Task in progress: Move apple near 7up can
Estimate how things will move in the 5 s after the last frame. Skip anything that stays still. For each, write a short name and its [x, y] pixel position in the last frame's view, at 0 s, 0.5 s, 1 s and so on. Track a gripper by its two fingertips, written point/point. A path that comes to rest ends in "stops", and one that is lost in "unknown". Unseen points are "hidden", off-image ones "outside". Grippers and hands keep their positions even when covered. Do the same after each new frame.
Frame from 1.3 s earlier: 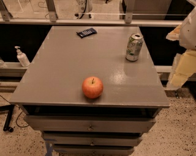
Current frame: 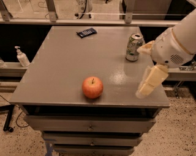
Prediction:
red apple: [92, 87] [92, 87] [92, 87] [92, 87] [92, 87] [92, 87] [93, 88] [102, 84] [119, 72] [123, 68] [131, 65]
white gripper with yellow fingers: [138, 50]/[138, 96] [118, 58]/[116, 100] [106, 63]/[103, 104] [99, 66]/[94, 107] [98, 68]/[92, 109] [96, 74]/[91, 99] [97, 76]/[92, 96] [105, 73]/[101, 92] [123, 61]/[119, 79] [126, 57]/[122, 75] [135, 54]/[129, 72]

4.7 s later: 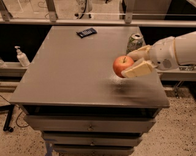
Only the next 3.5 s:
red apple: [124, 67] [133, 63] [141, 58] [144, 58] [144, 58] [145, 56] stops
white gripper with yellow fingers: [128, 55]/[123, 73] [138, 53]/[131, 70] [147, 50]/[138, 64] [149, 51]/[141, 63] [149, 51]/[141, 63] [150, 50]/[142, 61] [154, 49]/[141, 65] [159, 49]/[144, 70]

